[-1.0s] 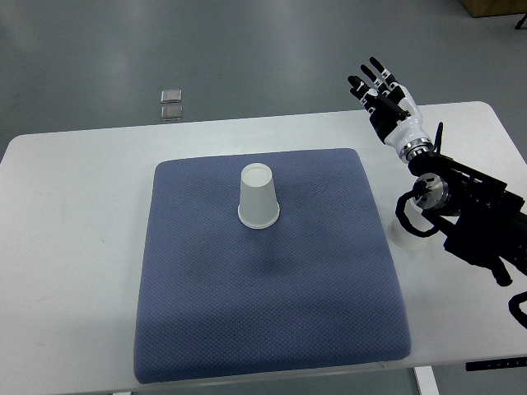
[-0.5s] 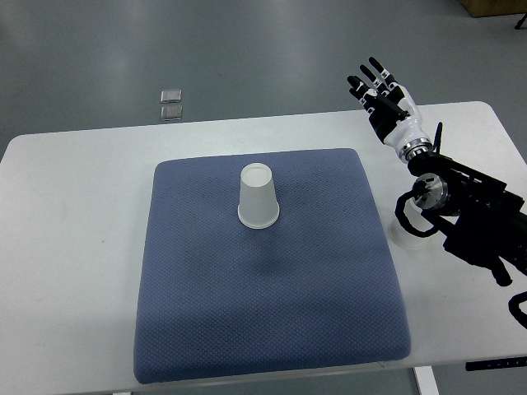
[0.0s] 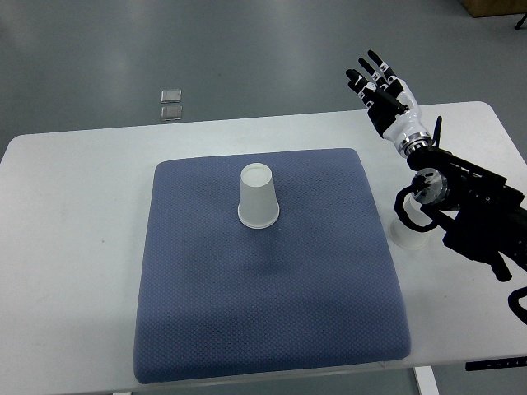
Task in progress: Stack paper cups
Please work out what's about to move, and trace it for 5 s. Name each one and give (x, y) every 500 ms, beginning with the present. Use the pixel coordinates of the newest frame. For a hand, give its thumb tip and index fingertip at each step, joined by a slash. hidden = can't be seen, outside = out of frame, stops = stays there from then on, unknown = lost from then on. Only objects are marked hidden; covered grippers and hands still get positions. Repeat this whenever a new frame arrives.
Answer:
black and white robot hand: (348, 72)/(369, 52) (336, 55)/(359, 21) (339, 58)/(345, 4) (372, 110)/(348, 53) (425, 167)/(384, 124) (445, 201)/(399, 163) (442, 216)/(396, 178) (441, 225)/(395, 188) (435, 233)/(388, 198) (427, 234)/(383, 201) (419, 232)/(386, 210)

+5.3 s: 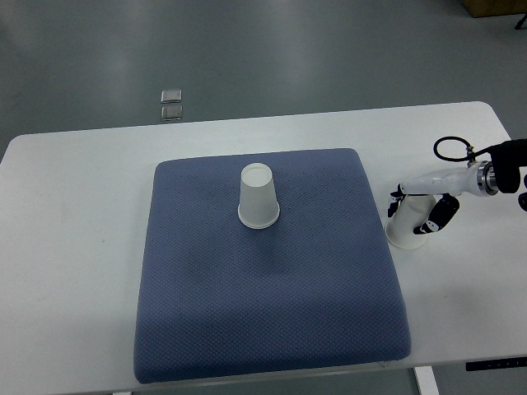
white paper cup: (411, 221) (409, 191) (366, 140) (311, 141) (266, 155) (262, 164) (258, 173) (257, 184) (259, 193) stops
black and white robot hand: (414, 231)/(389, 215) (413, 203)/(388, 187) (372, 151)/(343, 138) (318, 152)/(286, 143) (273, 166)/(239, 159) (270, 171)/(230, 162) (266, 176)/(220, 165) (268, 180)/(216, 164) (287, 162)/(237, 132) (311, 117)/(285, 63) (341, 86)/(352, 37)

